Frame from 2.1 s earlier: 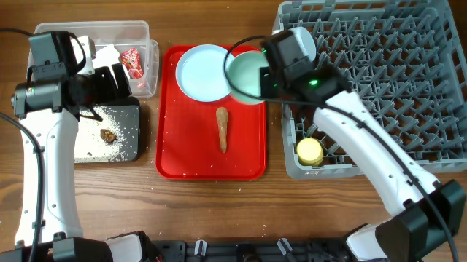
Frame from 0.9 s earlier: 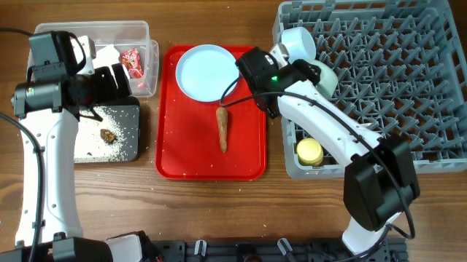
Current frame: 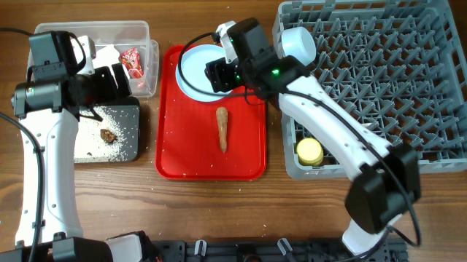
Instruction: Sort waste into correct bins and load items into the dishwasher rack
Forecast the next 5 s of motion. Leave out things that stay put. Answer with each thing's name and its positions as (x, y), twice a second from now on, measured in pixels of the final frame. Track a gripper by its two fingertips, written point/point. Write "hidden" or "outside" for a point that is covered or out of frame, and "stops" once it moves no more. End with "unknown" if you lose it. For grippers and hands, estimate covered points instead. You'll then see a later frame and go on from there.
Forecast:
light blue plate: (207, 73) (206, 78) (211, 59) (298, 38) (339, 46) (341, 49) (343, 46) stops
brownish carrot: (223, 129) (224, 130) (241, 137) (249, 140) (249, 140) (249, 140) (249, 140) (249, 140) (249, 140) (246, 139) (208, 118)
robot's left gripper: (88, 90)/(127, 80) (88, 90)/(127, 80) (88, 90)/(127, 80) (88, 90)/(127, 80) (88, 90)/(127, 80) (88, 90)/(127, 80) (100, 75)/(136, 67) (140, 77)/(167, 71) (215, 117)/(242, 127) (234, 135)/(254, 147) (238, 138)/(239, 139)
robot's right gripper: (207, 72)/(230, 64) (233, 90)/(241, 90) (236, 73)/(236, 73) outside (372, 26)/(372, 25) (344, 27)/(385, 14) (316, 29)/(360, 28) (320, 34)/(366, 33) stops

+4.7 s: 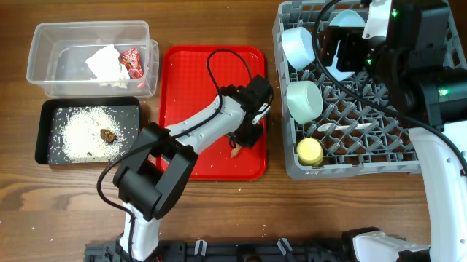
brownish carrot: (245, 138) (189, 108) (136, 115) (96, 139) (98, 147) (96, 146) (96, 146) hidden hidden hidden hidden
robot's left gripper: (241, 138)/(246, 141) (217, 119)/(218, 119) (91, 122)/(92, 120) (94, 153)/(100, 120) (86, 123)/(99, 89) (94, 110)/(125, 90) (96, 110)/(127, 89) (98, 115)/(129, 94) stops
robot's right gripper: (320, 35)/(366, 34) (320, 35)/(366, 35) (320, 35)/(366, 34) (320, 34)/(366, 33) (320, 23)/(366, 22) (301, 30)/(344, 12) (309, 25)/(351, 24) (326, 56)/(373, 48) (323, 132)/(362, 125) (320, 137)/(359, 130) (320, 137)/(359, 130)

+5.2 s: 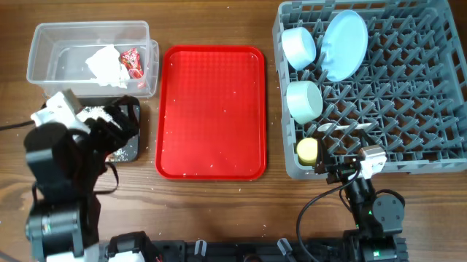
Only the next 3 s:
robot's left gripper: (96, 118)/(128, 98) (112, 132)/(148, 128) (113, 135)/(148, 132) (119, 141)/(152, 136) stops

